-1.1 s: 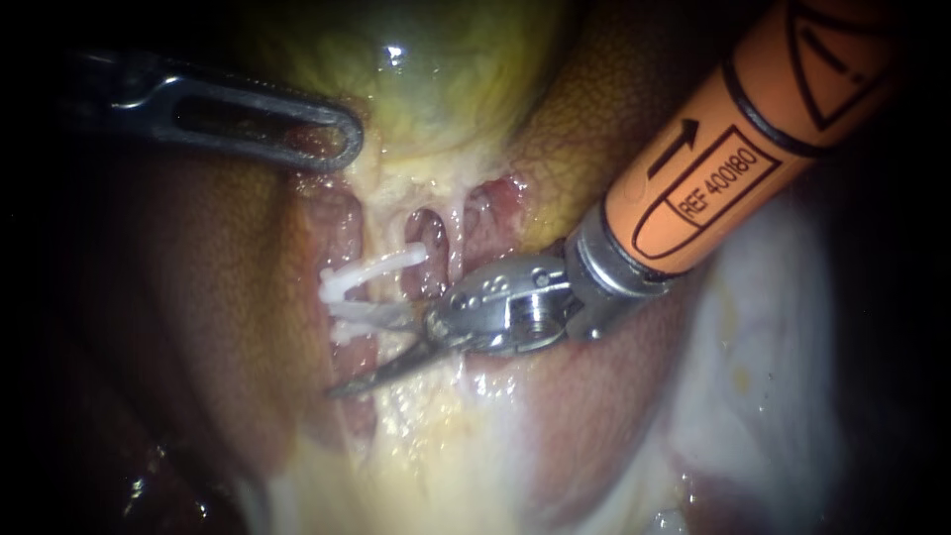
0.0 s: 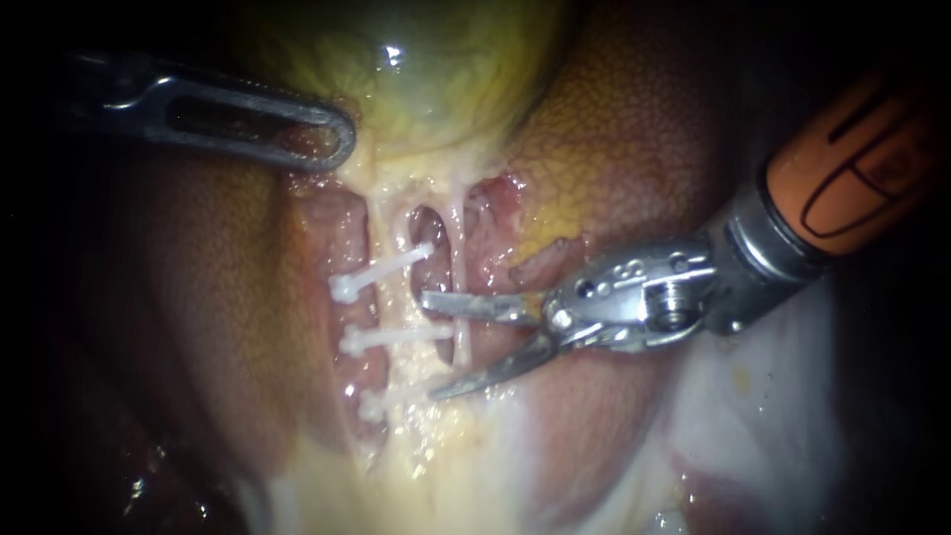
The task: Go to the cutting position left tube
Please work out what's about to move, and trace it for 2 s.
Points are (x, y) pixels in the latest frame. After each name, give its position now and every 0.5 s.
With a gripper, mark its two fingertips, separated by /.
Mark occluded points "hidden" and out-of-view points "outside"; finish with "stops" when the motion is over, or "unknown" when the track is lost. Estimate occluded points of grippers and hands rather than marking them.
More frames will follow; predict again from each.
right gripper: (422, 299)/(431, 395) (441, 284)/(446, 369) (417, 267)/(431, 342) (379, 280)/(379, 345) (310, 297)/(341, 360)

